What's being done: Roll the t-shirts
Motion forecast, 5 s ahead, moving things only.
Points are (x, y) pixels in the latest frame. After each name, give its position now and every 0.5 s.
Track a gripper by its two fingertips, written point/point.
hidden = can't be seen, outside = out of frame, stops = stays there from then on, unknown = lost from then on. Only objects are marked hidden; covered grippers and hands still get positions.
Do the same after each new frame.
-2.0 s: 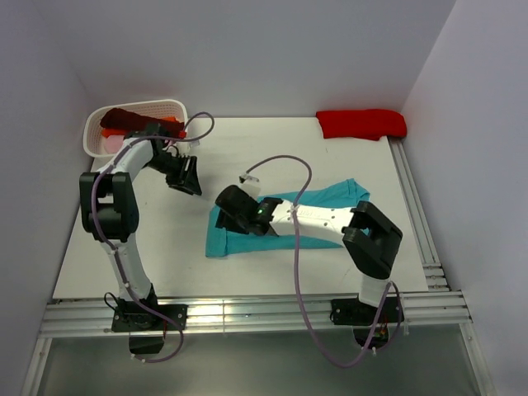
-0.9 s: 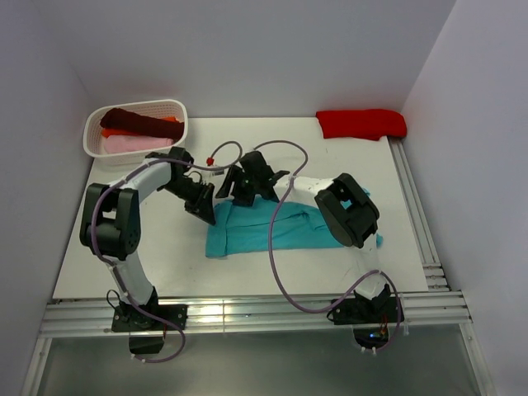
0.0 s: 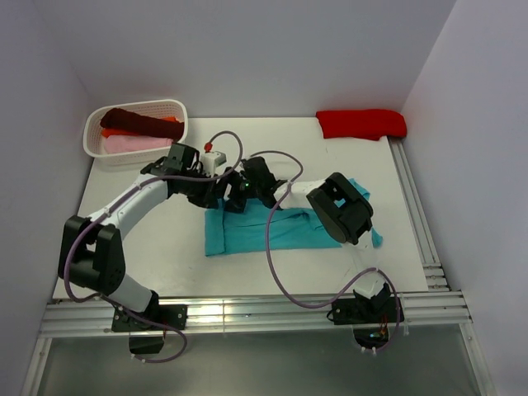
robot's left gripper: (219, 207)/(219, 207) (211, 191)/(211, 191) (207, 188)/(207, 188) (206, 187)/(206, 187) (206, 187)/(206, 187) (205, 186)/(205, 186) (205, 187)/(205, 187) (207, 194)/(207, 194) (197, 209)/(204, 212) (192, 200)/(200, 202) (199, 199)/(207, 199)
robot's right gripper: (206, 198)/(219, 208) (209, 203)/(214, 208) (205, 201)/(206, 201) (207, 207)/(207, 207) (213, 203)/(213, 203) (203, 196)/(203, 196) (207, 203)/(207, 204) (215, 204)/(216, 204) (218, 204)/(220, 204) (217, 200)/(230, 202) (215, 235)/(229, 236)

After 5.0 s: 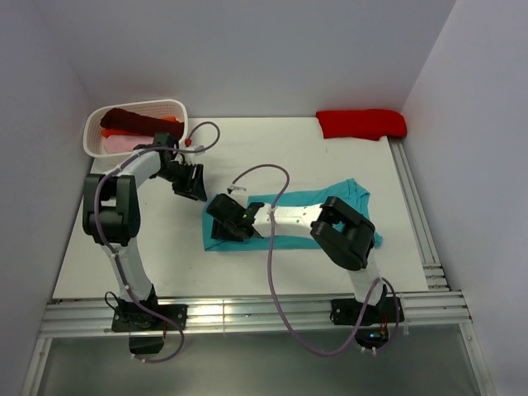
robot's left gripper: (199, 199)/(207, 199) (201, 202)/(209, 202) (202, 203)/(209, 203) (205, 202)/(212, 202) (211, 203)/(217, 204) (213, 204)/(219, 204) (200, 190)/(207, 190) (182, 183)/(190, 183) stops
robot's right gripper: (215, 235)/(229, 236) (221, 238)/(221, 238) (216, 246)/(216, 246) (224, 251)/(224, 251) (231, 253)/(231, 253) (228, 250)/(231, 251) (215, 240)/(219, 240) (190, 229)/(192, 229) (212, 212)/(221, 214) (204, 204)/(215, 207) (194, 204)/(202, 205)

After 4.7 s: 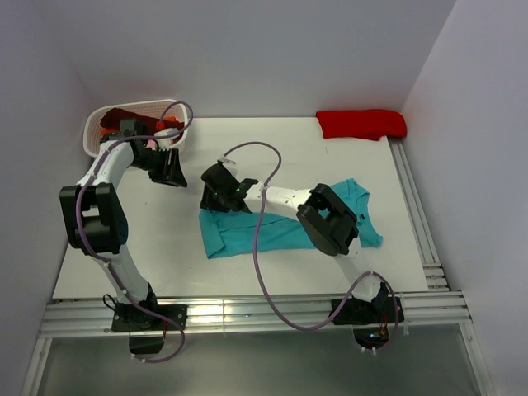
robot's left gripper: (180, 185)/(187, 185) (179, 186)/(187, 186) (177, 187)/(185, 187) (177, 198)/(187, 197) (181, 208)/(191, 205) (185, 207)/(196, 203) (190, 207)/(195, 205) (192, 204)/(192, 204) (188, 204)/(188, 204) (187, 203)/(187, 203) (181, 202)/(192, 201)
robot's right gripper: (202, 206)/(211, 207) (186, 208)/(194, 209) (174, 212)/(183, 213) (198, 209)/(208, 210) (210, 212)/(218, 213) (211, 216)/(217, 217) (211, 215)/(211, 215) (201, 222)/(201, 222) (185, 225)/(191, 225) (181, 226)/(189, 226) (183, 248)/(191, 247)

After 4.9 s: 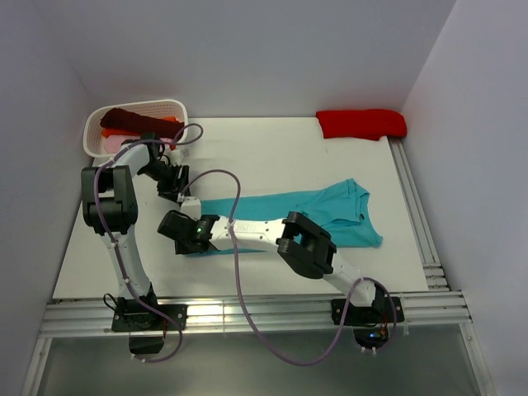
robot's left gripper: (181, 202)/(192, 201) (182, 204)/(192, 203) (187, 206)/(191, 205) (184, 204)/(184, 204) (189, 196)/(189, 196) (203, 195)/(205, 196) (205, 193)/(217, 197) (197, 181)/(210, 184) (185, 199)/(196, 199) (191, 206)/(201, 206) (194, 208)/(203, 207)
robot's right gripper: (182, 247)/(190, 245) (180, 249)/(191, 248) (188, 250)/(189, 250) (181, 245)/(181, 245) (184, 239)/(184, 239) (198, 242)/(198, 242) (206, 245)/(207, 246) (209, 241)/(214, 243) (183, 229)/(186, 230) (208, 237)/(211, 238) (207, 234)/(210, 234)

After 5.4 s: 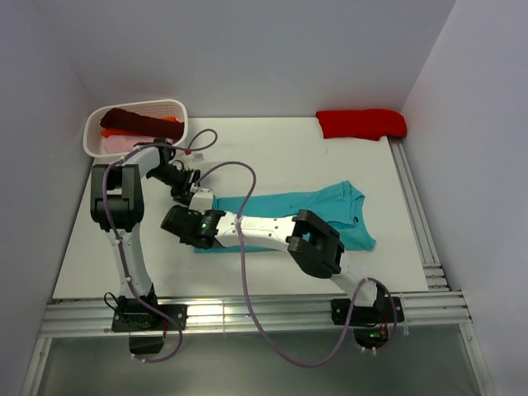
robot's left gripper: (198, 207)/(205, 206) (205, 207)/(205, 207) (203, 207)/(203, 207) (202, 205)/(204, 205) (198, 186)/(208, 187) (192, 198)/(201, 198) (204, 208)/(211, 208) (214, 209)/(223, 210) stops
robot's right gripper: (189, 233)/(197, 234) (192, 244)/(206, 243) (202, 247)/(202, 247) (205, 247)/(205, 247) (207, 242)/(207, 242) (216, 239)/(216, 239) (225, 244)/(225, 244) (226, 244)/(226, 244) (226, 246)/(228, 247) (225, 248)/(235, 251) (203, 223)/(215, 225)

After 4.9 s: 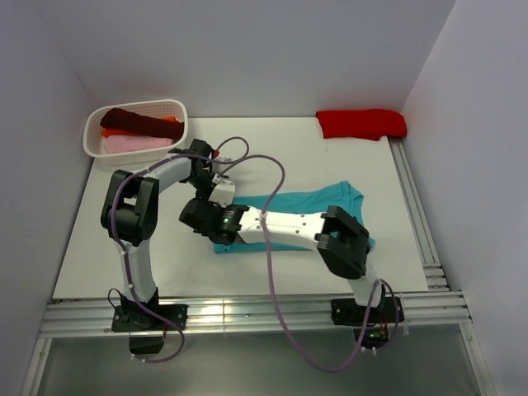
robot's left gripper: (217, 210)/(225, 212) (216, 210)/(225, 211) (217, 210)/(225, 211) (218, 199)/(230, 201) (207, 203)/(216, 202) (217, 213)/(224, 212) (228, 214)/(228, 214) stops
robot's right gripper: (202, 222)/(214, 224) (214, 231)/(228, 232) (216, 241)/(228, 241) (225, 243)/(227, 243) (226, 241)/(227, 242) (224, 242)/(225, 243) (220, 239)/(223, 242) (213, 242)/(228, 247) (214, 228)/(231, 230) (218, 220)/(234, 221) (218, 220)/(233, 221)

